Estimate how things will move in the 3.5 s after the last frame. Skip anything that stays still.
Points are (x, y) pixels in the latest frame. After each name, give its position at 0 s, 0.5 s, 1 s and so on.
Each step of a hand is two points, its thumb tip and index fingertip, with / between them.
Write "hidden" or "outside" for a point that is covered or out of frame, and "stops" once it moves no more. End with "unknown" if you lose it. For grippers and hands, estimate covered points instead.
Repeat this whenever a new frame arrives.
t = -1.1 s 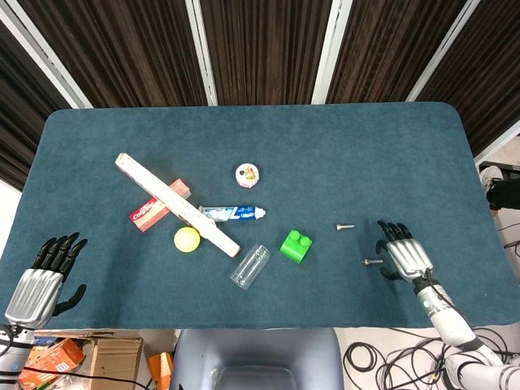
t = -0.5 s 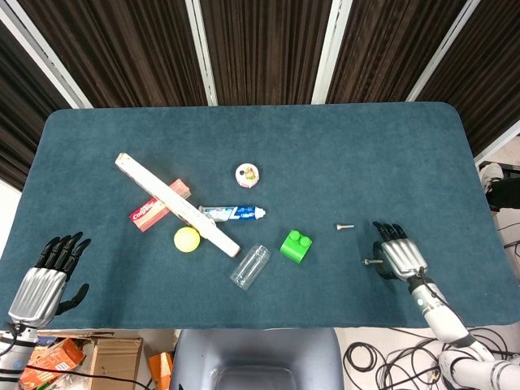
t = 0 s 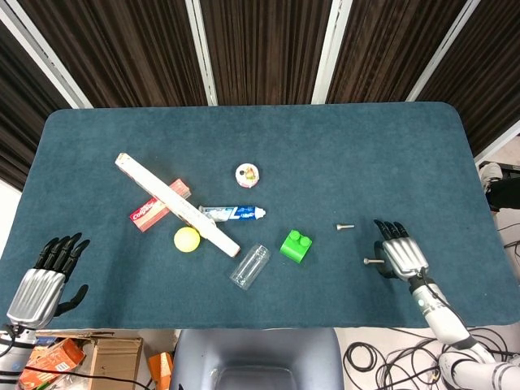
right robot hand: (379, 265)/(378, 258) (366, 260)/(369, 253) (366, 259)/(365, 245) (371, 241)/(368, 223) (357, 230)/(356, 217) (352, 231)/(351, 223) stops

